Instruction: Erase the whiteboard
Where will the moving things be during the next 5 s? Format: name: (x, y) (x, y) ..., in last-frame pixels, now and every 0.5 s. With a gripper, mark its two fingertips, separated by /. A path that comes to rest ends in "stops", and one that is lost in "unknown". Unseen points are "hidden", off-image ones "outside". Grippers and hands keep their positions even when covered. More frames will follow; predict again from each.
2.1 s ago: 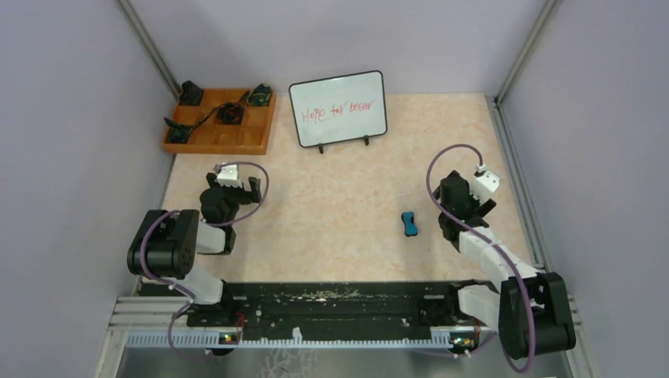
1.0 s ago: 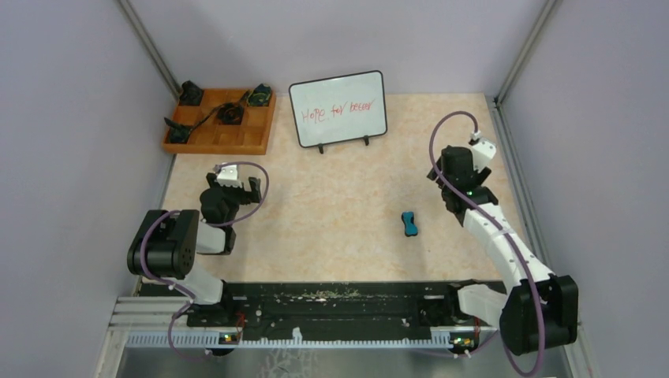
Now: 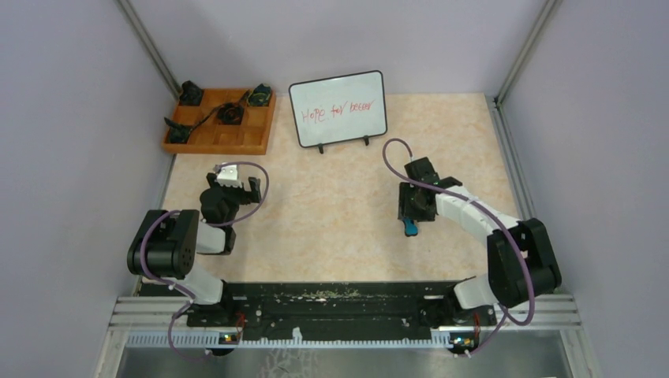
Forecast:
blue eraser: (410, 223) (410, 223) (410, 223) (410, 223) (408, 223) (397, 211) hidden hidden hidden hidden hidden
robot's left gripper: (232, 175)/(258, 178) (232, 175)/(258, 178) (232, 175)/(258, 178) (232, 175)/(258, 178) (232, 175)/(258, 178) (232, 175)/(259, 178) (240, 157)/(257, 161) (263, 114)/(276, 122) (275, 104)/(284, 110) (280, 101)/(287, 106) (289, 94)/(295, 98)
robot's right gripper: (403, 218)/(418, 219) (403, 218)/(413, 219) (404, 222)/(416, 223) (407, 223)/(414, 223) (408, 222)/(413, 223) (396, 206)/(401, 206) (392, 199)/(397, 199) (389, 196)/(394, 196) stops

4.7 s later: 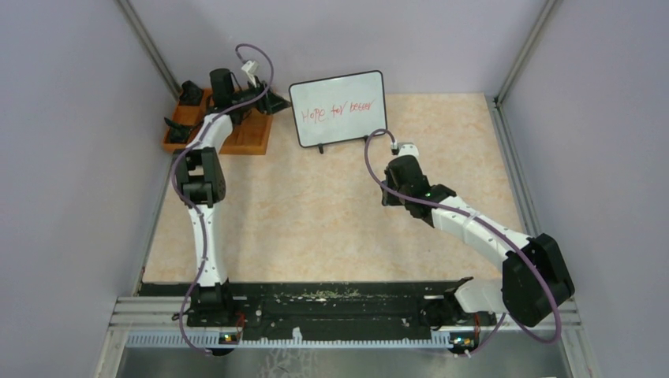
robot's left gripper: (284, 99)/(291, 103) (293, 94)/(298, 98) stops
robot's right gripper: (387, 192)/(392, 192) (387, 192)/(392, 192) (387, 191)/(392, 191) (387, 190)/(391, 190) (387, 190)/(391, 190) (381, 178)/(386, 177) (354, 145)/(358, 144) (339, 132)/(343, 131) (330, 117)/(334, 116) (311, 120)/(315, 118) (302, 120)/(305, 118)

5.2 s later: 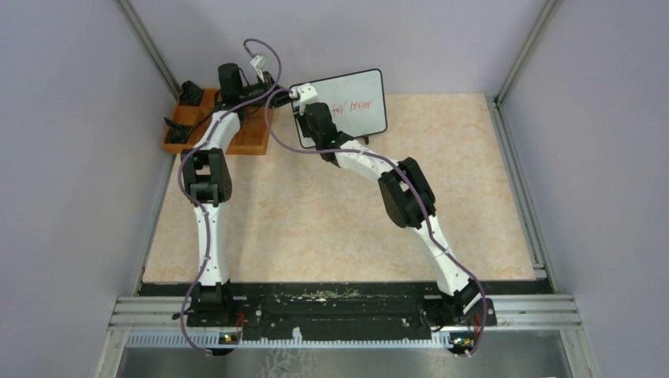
robot's right gripper: (303, 119)/(307, 117) (315, 116)/(318, 114) (344, 104)/(347, 103) (364, 102)/(368, 101) (382, 98)/(386, 98) (359, 100)/(362, 99) (342, 103)/(345, 102) (365, 94)/(368, 93) (368, 94)/(371, 93) (349, 107)/(352, 106) (321, 119)/(324, 118)

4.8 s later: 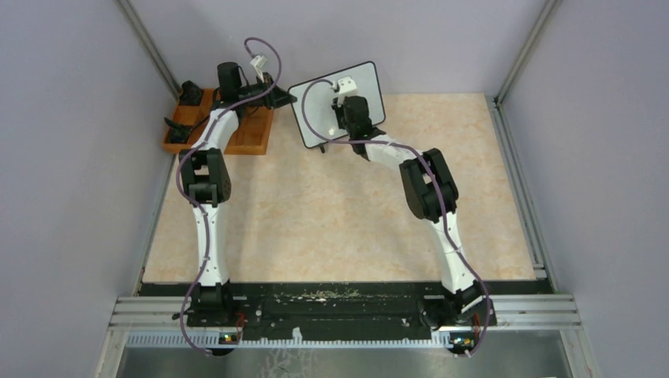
robot's right gripper: (338, 111)/(341, 110) (306, 127)/(309, 125) (302, 104)/(305, 102) (302, 109)/(306, 108) (308, 122)/(311, 120) (310, 123)/(313, 121) (309, 113)/(313, 111) (330, 112)/(333, 110) (338, 116)/(341, 114) (324, 124)/(327, 123) (341, 126)/(344, 124)

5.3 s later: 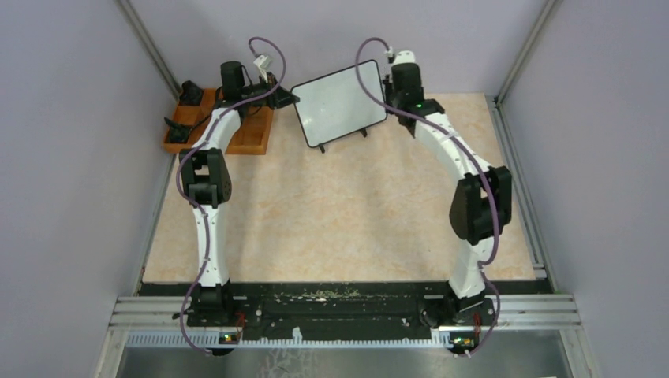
blue eraser: hidden (425, 172) (428, 203) (420, 207) (414, 207) stops
robot's left gripper: (298, 99)/(299, 100) (298, 99)/(298, 100) (297, 100)/(298, 100) (297, 99)/(298, 100) (296, 105)/(299, 107) (296, 113)/(301, 116) (278, 118)/(286, 121) (249, 151)/(263, 153) (229, 172)/(246, 172) (231, 181)/(248, 181) (234, 178)/(252, 179)
robot's right gripper: (390, 102)/(394, 101) (429, 174)/(433, 174) (427, 201)/(431, 202) (421, 207)/(425, 207) (413, 204)/(428, 206) (414, 202)/(428, 204) (414, 200)/(429, 202) (414, 200)/(429, 201) (419, 190)/(434, 193) (433, 179)/(448, 181) (438, 178)/(453, 179)

